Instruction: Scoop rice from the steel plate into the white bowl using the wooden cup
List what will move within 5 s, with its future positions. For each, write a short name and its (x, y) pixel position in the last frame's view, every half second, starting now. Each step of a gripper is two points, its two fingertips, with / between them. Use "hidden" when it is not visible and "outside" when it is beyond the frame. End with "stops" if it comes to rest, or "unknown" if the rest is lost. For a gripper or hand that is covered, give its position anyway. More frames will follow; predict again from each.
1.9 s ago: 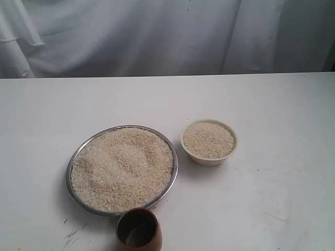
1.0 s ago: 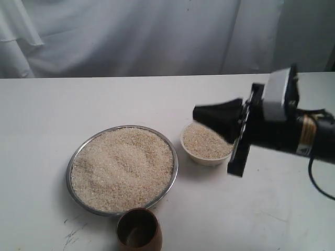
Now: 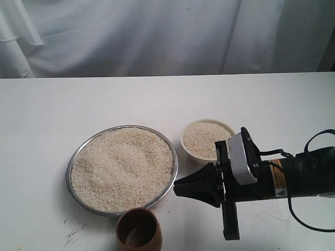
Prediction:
robot's right gripper: (175, 188)/(175, 186) (174, 202)/(176, 180) (174, 243)/(169, 180) (152, 250)/(146, 196) outside/(133, 200) outside/(138, 197) (143, 250)/(143, 195) outside/(138, 202) outside/(138, 211) outside/(141, 214) outside/(139, 217)

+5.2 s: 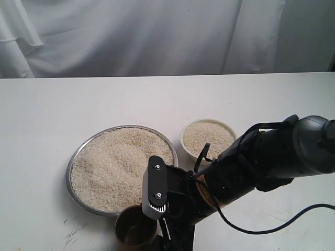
wooden cup: (137, 230) (136, 222) (139, 197) (146, 161) (146, 116) (141, 101) (144, 104) (151, 106) (161, 115) (157, 132) (143, 149)
robot's right gripper: outside/(138, 214) (134, 247)/(139, 202) (133, 227)/(143, 184) (144, 185)/(160, 150) (137, 131)/(156, 101) (136, 113)/(157, 85) (129, 127)/(151, 106) (141, 117)/(164, 100) (162, 98)/(190, 83) (156, 144)/(167, 110) (142, 169)/(145, 135)

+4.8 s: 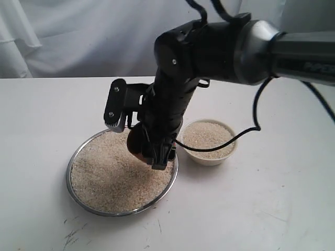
wooden cup: (146, 143) (139, 155) (137, 156) (131, 158) (126, 158) (133, 156) stops
robot's right gripper: (150, 159)/(154, 124) (141, 170)/(143, 138) (136, 171)/(139, 140) (133, 171)/(136, 139) (118, 173)/(124, 142) (120, 167)/(129, 139) (122, 176)/(131, 148) (119, 165)/(130, 139) (135, 148)/(150, 127) (145, 160)/(161, 141) (145, 161)/(161, 143)

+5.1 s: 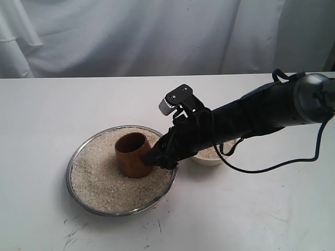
wooden cup: (135, 155) (135, 155) (126, 154) (124, 153) (121, 152) (119, 152) (117, 152) (116, 152) (116, 152) (114, 148) (133, 142)
robot's right gripper: (144, 160)/(162, 143) (148, 155)/(155, 149) (137, 153)/(140, 149) (125, 151)/(133, 141) (119, 162)/(135, 139) (109, 161)/(126, 140) (110, 173)/(130, 146) (108, 173)/(128, 145) (109, 170)/(128, 145) (108, 171)/(125, 145) (134, 166)/(143, 134)

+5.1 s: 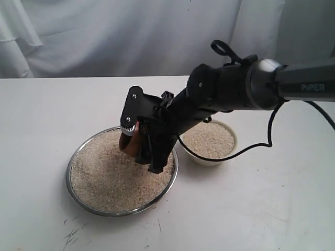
wooden cup: (138, 141) (146, 108) (130, 123) (121, 137) (123, 143) (125, 151) (122, 156) (141, 137) (177, 105) (206, 95) (219, 111)
robot's right gripper: (139, 161)/(146, 128) (145, 123)/(138, 88) (142, 125)/(118, 101) (130, 140)/(103, 120) (134, 153)/(108, 132) (130, 170)/(111, 142) (126, 176)/(119, 143) (120, 158)/(117, 126) (171, 103)/(171, 70) (221, 121)/(214, 88) (231, 126)/(217, 95)

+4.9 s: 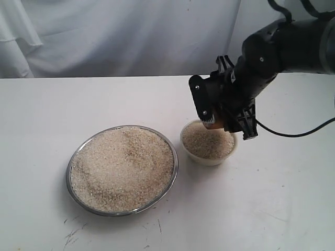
wooden cup: (219, 111) (218, 110) (217, 108) (213, 107) (198, 106) (149, 111) (127, 137) (119, 155) (122, 159) (119, 152) (111, 138)
robot's right gripper: (229, 127)/(218, 94) (231, 119)/(212, 90) (233, 113)/(210, 86) (232, 107)/(204, 84) (203, 117)/(187, 86) (159, 117)/(138, 89) (143, 131)/(114, 118) (131, 167)/(106, 144) (127, 176)/(111, 145) (124, 173)/(118, 140) (116, 155)/(114, 122)

